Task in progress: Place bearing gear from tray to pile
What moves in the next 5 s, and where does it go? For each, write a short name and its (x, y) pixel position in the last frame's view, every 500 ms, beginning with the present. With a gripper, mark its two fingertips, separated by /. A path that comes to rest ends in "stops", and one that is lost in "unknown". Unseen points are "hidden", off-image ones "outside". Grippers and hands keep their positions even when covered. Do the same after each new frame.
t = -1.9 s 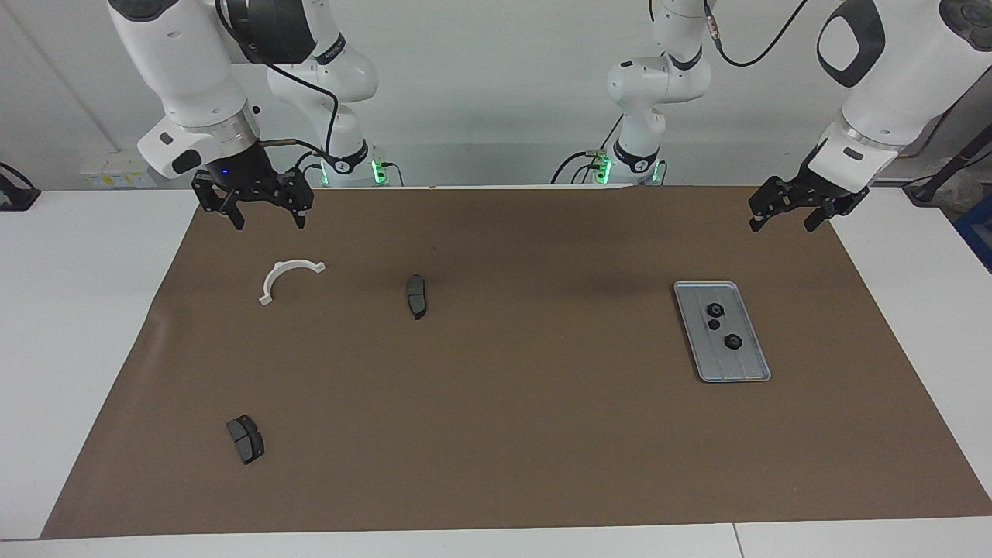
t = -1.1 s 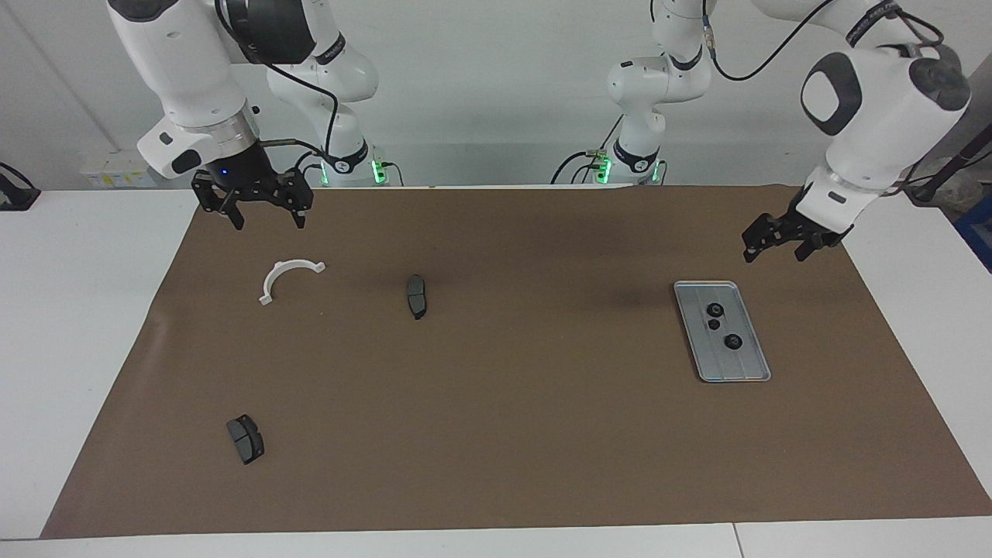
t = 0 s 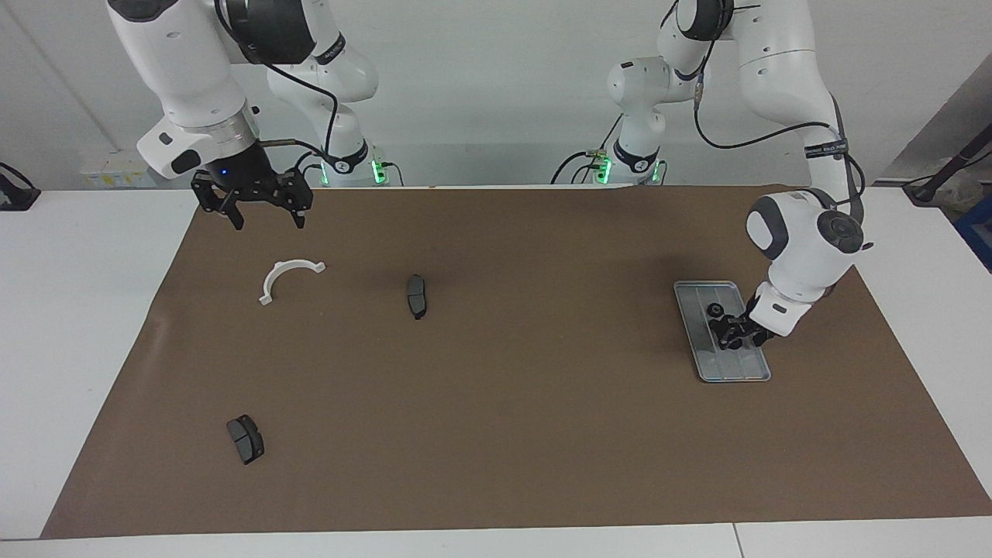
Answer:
black bearing gear: (733, 341) (733, 341) (733, 341) (733, 341) (733, 341) (734, 343) (696, 346) (594, 338) (540, 330) stops
robot's left gripper: (727, 347)/(759, 344) (728, 348)/(753, 345) (732, 348)/(752, 346) (735, 348)/(755, 346) (735, 351)/(750, 349) (737, 352)/(751, 351) (691, 359)/(704, 355) (582, 341)/(594, 335) (533, 331)/(548, 325) (539, 336)/(562, 325) (650, 356)/(672, 345)
robot's right gripper: (241, 225)/(298, 224) (241, 225)/(298, 224) (241, 225)/(298, 224) (241, 225)/(298, 224) (241, 225)/(298, 224) (240, 225)/(297, 224) (239, 225)/(295, 224) (237, 225)/(294, 225) (239, 228)/(296, 227) (293, 245)/(348, 243) (386, 288)/(435, 290)

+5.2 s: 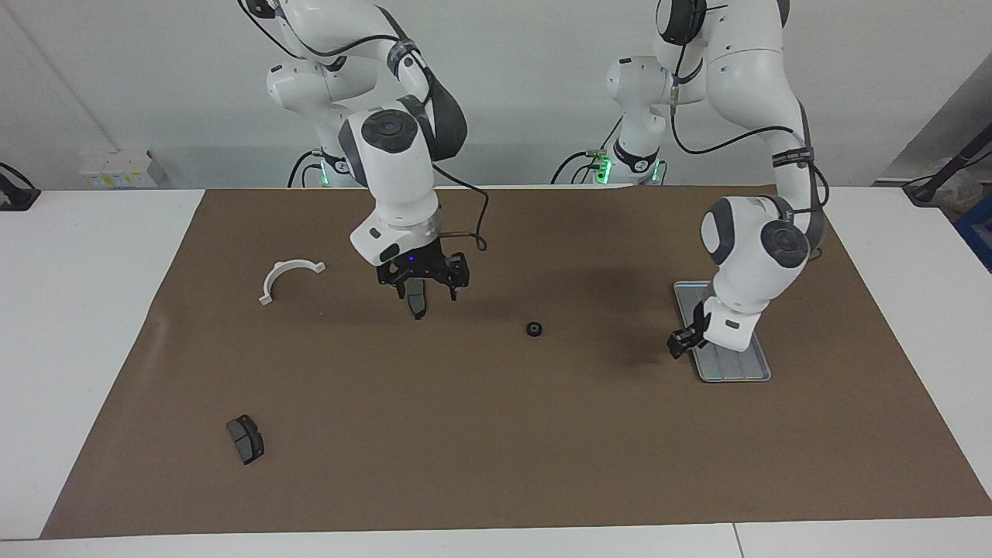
black bearing gear: (533, 329) (533, 329) (533, 329) (533, 329) (533, 329) (522, 332) (501, 338) (432, 343) (344, 346) (279, 349) (279, 349)
small black bearing gear: hidden (713, 324) (713, 324) (713, 324) (713, 324) (699, 326) (673, 329) (609, 326) (563, 325) (539, 325) (539, 325)
robot's left gripper: (695, 354)/(718, 345) (708, 340)/(733, 341) (701, 323)/(724, 328) (707, 320)/(726, 325) (707, 319)/(719, 322) (708, 318)/(718, 321) (697, 329)/(707, 329) (592, 325)/(602, 323) (533, 315)/(549, 310) (585, 339)/(617, 324) (705, 327)/(733, 318)
robot's right gripper: (416, 299)/(463, 302) (458, 313)/(504, 317) (509, 323)/(551, 329) (518, 326)/(558, 331) (517, 332)/(551, 335) (531, 330)/(546, 331) (512, 339)/(528, 341) (408, 348)/(424, 350) (307, 353)/(324, 353) (267, 354)/(284, 353) (292, 349)/(337, 347)

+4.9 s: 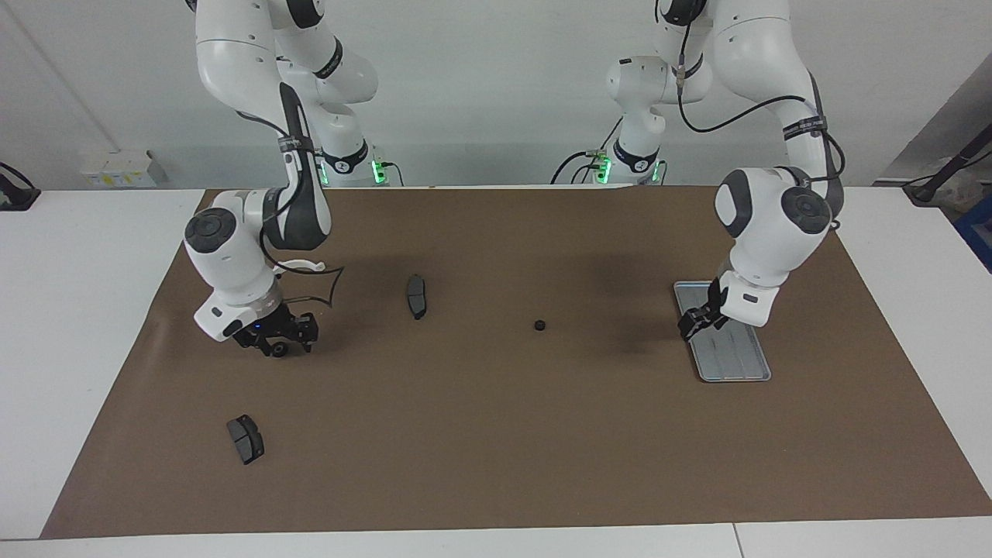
small black bearing gear: (539, 325) (539, 325) (539, 325) (539, 325) (539, 325) (532, 331) (515, 338) (445, 341) (339, 370) (336, 390) (343, 400)
black bearing gear: (715, 308) (715, 308) (715, 308) (715, 308) (715, 308) (708, 312) (690, 316) (611, 314) (535, 319) stops
robot's left gripper: (692, 337)/(720, 326) (705, 307)/(734, 303) (706, 306)/(733, 305) (707, 313)/(732, 311) (712, 314)/(727, 313) (714, 317)/(728, 316) (670, 324)/(684, 320) (555, 312)/(569, 308) (528, 320)/(558, 312) (638, 307)/(677, 294) (760, 240)/(803, 234)
robot's right gripper: (272, 352)/(310, 349) (383, 337)/(427, 340) (475, 331)/(517, 336) (520, 322)/(550, 324) (527, 325)/(548, 326) (533, 329)/(544, 329) (491, 340)/(502, 342) (391, 345)/(402, 346) (332, 371)/(343, 371) (325, 391)/(341, 391) (350, 378)/(396, 379)

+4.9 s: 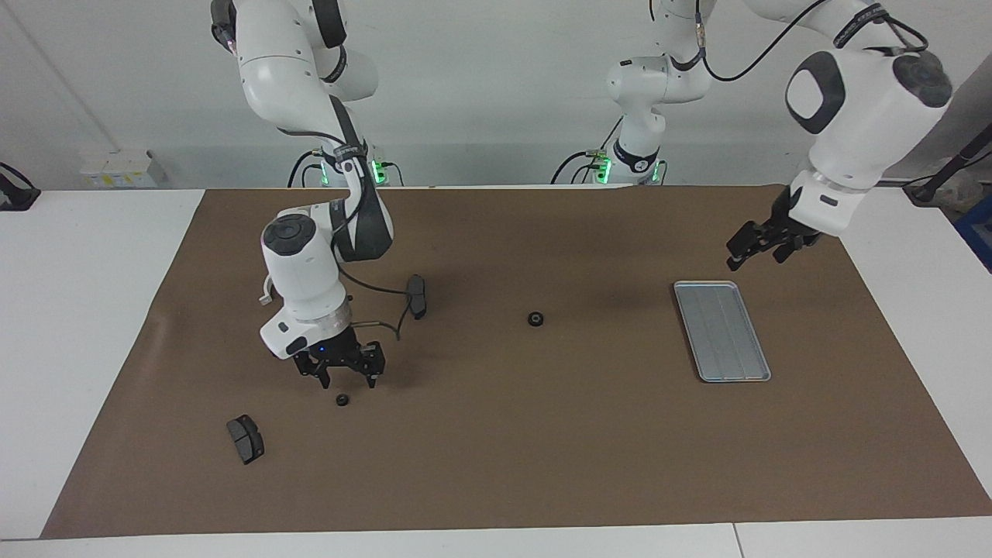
black bearing gear: (535, 319) (535, 319) (535, 319) (535, 319) (535, 319) (533, 319) (480, 319) (415, 315) (361, 311) (341, 312) (341, 312)
robot's left gripper: (756, 248)/(798, 242) (765, 215)/(813, 208) (768, 225)/(816, 218) (763, 231)/(811, 225) (759, 231)/(808, 227) (759, 232)/(807, 228) (760, 230)/(808, 226) (760, 230)/(808, 226) (768, 227)/(817, 222) stops
robot's right gripper: (341, 381)/(387, 381) (446, 342)/(490, 345) (506, 320)/(548, 325) (520, 319)/(558, 322) (519, 322)/(549, 324) (526, 323)/(541, 325) (492, 331)/(508, 334) (406, 316)/(422, 317) (343, 316)/(359, 316) (317, 313)/(358, 311) (291, 299)/(339, 298)

